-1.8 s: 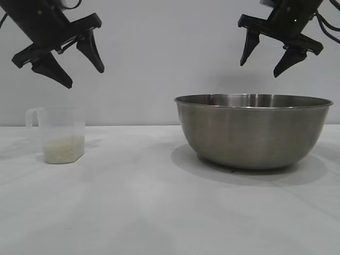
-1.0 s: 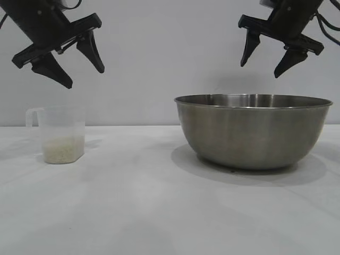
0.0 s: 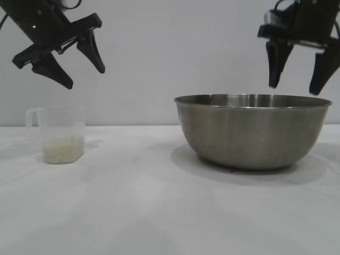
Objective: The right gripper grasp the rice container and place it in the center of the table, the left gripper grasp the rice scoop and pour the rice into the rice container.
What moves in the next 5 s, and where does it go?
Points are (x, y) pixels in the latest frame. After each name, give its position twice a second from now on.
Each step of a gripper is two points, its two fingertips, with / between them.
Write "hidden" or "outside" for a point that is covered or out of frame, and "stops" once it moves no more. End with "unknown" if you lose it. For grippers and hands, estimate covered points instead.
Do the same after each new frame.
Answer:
stainless steel bowl: (253, 131) (246, 128) (233, 127) (196, 128) (193, 132) stops
right gripper: (273, 87)/(314, 94) (283, 105)/(306, 109) (286, 119)/(293, 121) (255, 116)/(261, 118) (247, 122)/(265, 127) (259, 52)/(293, 55) outside outside outside outside outside

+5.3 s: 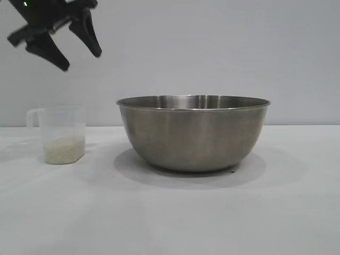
left gripper: (67, 70)/(99, 56) (19, 20)/(56, 8) outside outside outside outside outside outside outside outside (29, 112)/(21, 98)

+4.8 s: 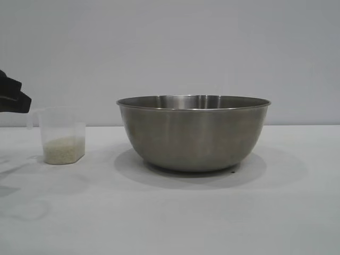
clear plastic measuring cup: (61, 134) (61, 134) (61, 134) (64, 134) (78, 108) (95, 75) (112, 42) (151, 30) (171, 34) (176, 40) (174, 47)
left gripper: (29, 106)/(20, 91) (28, 124)/(22, 111) (35, 130)/(31, 118) (44, 120)/(41, 120) (64, 90)/(61, 92) (87, 56)/(84, 57) (110, 23)/(107, 22) (155, 6)/(153, 4) (184, 5)/(185, 1) (197, 13)/(198, 7) (199, 25)/(201, 18)

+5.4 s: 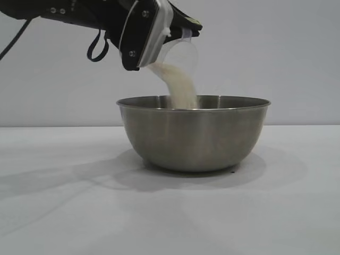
clear plastic measuring cup: (172, 53) (173, 57) (176, 57) (175, 40) (157, 19) (119, 21) (92, 48) (79, 82) (66, 115) (74, 135) (74, 134)
left gripper: (198, 34)/(201, 27) (202, 38)/(205, 31) (206, 38)/(210, 31) (201, 19)/(203, 15) (175, 0)/(175, 0) (134, 13)/(130, 11) (110, 45)/(104, 40) (96, 73)/(91, 69) (83, 101)/(77, 98) (82, 121)/(72, 118) (75, 122)/(55, 116)

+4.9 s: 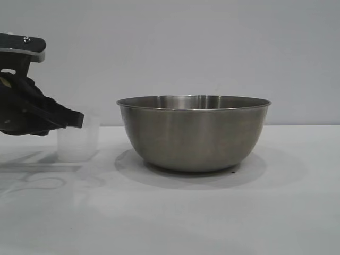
clear plastic measuring cup: (77, 134) (66, 134) stops
left gripper: (82, 121)/(63, 116) (52, 128)/(33, 117) (25, 115)/(23, 93) (33, 100)/(10, 59) (23, 147)/(0, 128) (22, 141)/(0, 130) outside outside outside outside outside

